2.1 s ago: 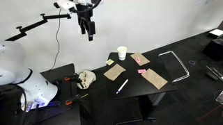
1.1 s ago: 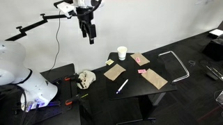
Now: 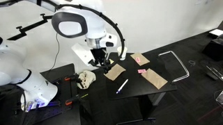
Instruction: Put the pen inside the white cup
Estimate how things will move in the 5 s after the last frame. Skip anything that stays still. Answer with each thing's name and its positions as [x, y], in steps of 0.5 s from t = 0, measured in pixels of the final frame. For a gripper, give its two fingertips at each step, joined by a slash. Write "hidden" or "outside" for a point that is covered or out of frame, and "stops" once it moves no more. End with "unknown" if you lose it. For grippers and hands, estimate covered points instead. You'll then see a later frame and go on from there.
gripper: [107, 73]/[98, 65] [115, 82]/[105, 75] [115, 83]/[105, 76] [115, 83]/[106, 76] [121, 84]/[111, 77] [126, 85]/[116, 79] [130, 86]/[120, 80] [130, 86]/[120, 80] [129, 86]/[121, 82] [127, 85]/[123, 83] [127, 85]/[124, 84]

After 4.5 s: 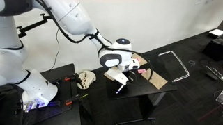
white pen with blue cap: [122, 86] [123, 84] [123, 82] [123, 73] [124, 59] [126, 50] [125, 48] [125, 48] [126, 47] [126, 46] [126, 43]
gripper: [127, 85]/[123, 83] [127, 85]/[124, 84] [127, 83]/[126, 83] [126, 72]/[125, 71] [126, 58]/[125, 58] [129, 49]/[127, 49] [128, 47]/[127, 47] [128, 48]/[127, 47] [127, 48]/[126, 47] [128, 45]/[127, 44] [128, 40]/[127, 40]

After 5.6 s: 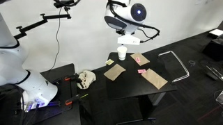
white pen with blue cap: [122, 38] [118, 35] [116, 35] [116, 34] hidden hidden hidden hidden hidden hidden hidden
gripper: [124, 35]/[123, 35] [119, 32]/[117, 32] [115, 32]/[114, 32] [115, 31]/[114, 32] [118, 33]/[117, 34] [120, 34]/[119, 35] [121, 36]/[120, 36] [121, 39]/[120, 39] [121, 41]/[119, 41] [120, 43]/[119, 43] [120, 45]/[119, 45]

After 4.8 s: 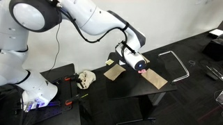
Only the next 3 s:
gripper: [120, 44]/[119, 45] [121, 46]/[120, 46] [122, 47]/[119, 48] [125, 47]/[117, 48] [125, 46]/[116, 48] [125, 38]/[116, 40] [125, 32]/[115, 35]

